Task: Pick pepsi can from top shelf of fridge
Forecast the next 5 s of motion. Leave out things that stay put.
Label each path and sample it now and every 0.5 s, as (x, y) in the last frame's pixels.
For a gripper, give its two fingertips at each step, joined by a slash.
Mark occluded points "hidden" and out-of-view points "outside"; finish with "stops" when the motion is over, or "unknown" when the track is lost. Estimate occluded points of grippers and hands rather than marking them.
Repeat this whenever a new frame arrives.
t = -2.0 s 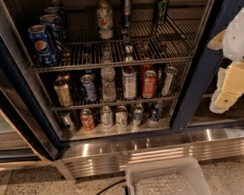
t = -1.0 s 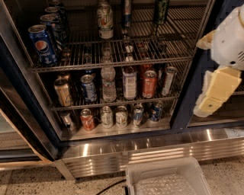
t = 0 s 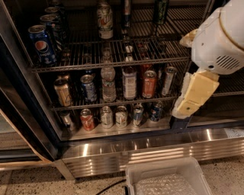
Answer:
robot gripper: (173, 115)/(180, 43) (149, 109)/(158, 37) (133, 98)/(144, 27) (128, 96)/(139, 27) (121, 93)/(136, 26) (106, 88)/(125, 25) (96, 84)/(116, 25) (87, 75)/(102, 21) (80, 71)/(94, 19) (74, 70)/(90, 18) (67, 68)/(84, 16)

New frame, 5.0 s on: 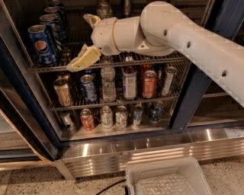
robot gripper: (67, 68)/(84, 16) (64, 67)/(79, 15) (62, 65)/(74, 13) (58, 61)/(68, 13) (52, 58)/(61, 18) (48, 57)/(56, 20) (47, 57)/(55, 22) (47, 57)/(54, 25) (47, 58)/(54, 27) (48, 58)/(56, 28) (48, 58)/(55, 29)

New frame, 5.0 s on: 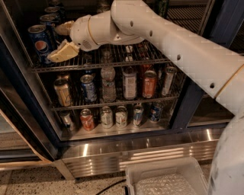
blue Pepsi can: (43, 45) (43, 45) (43, 45) (43, 45) (43, 45) (42, 45) (42, 45) (42, 45) (42, 45) (44, 45) (50, 43)
robot gripper: (48, 58)/(55, 29) (44, 57)/(51, 28) (40, 57)/(47, 28) (34, 57)/(42, 28) (34, 54)/(41, 30) (34, 53)/(41, 31) (34, 53)/(41, 32) (33, 53)/(41, 33) (33, 53)/(42, 34) (35, 52)/(44, 35) (40, 51)/(50, 35)

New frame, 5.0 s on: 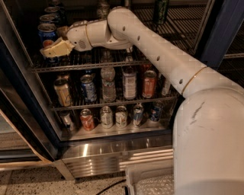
blue Pepsi can: (50, 43) (56, 43) (57, 36) (57, 29) (59, 34) (59, 41) (59, 41) (59, 36) (62, 36) (67, 34) (76, 32)
robot gripper: (40, 51)/(50, 35) (45, 50)/(55, 33) (46, 42)/(57, 24) (46, 35)/(57, 16) (48, 40)/(58, 23) (49, 46)/(58, 30) (49, 47)/(59, 30) (48, 41)/(58, 23) (51, 41)/(62, 23) (55, 40)/(67, 21) (63, 37)/(75, 18)

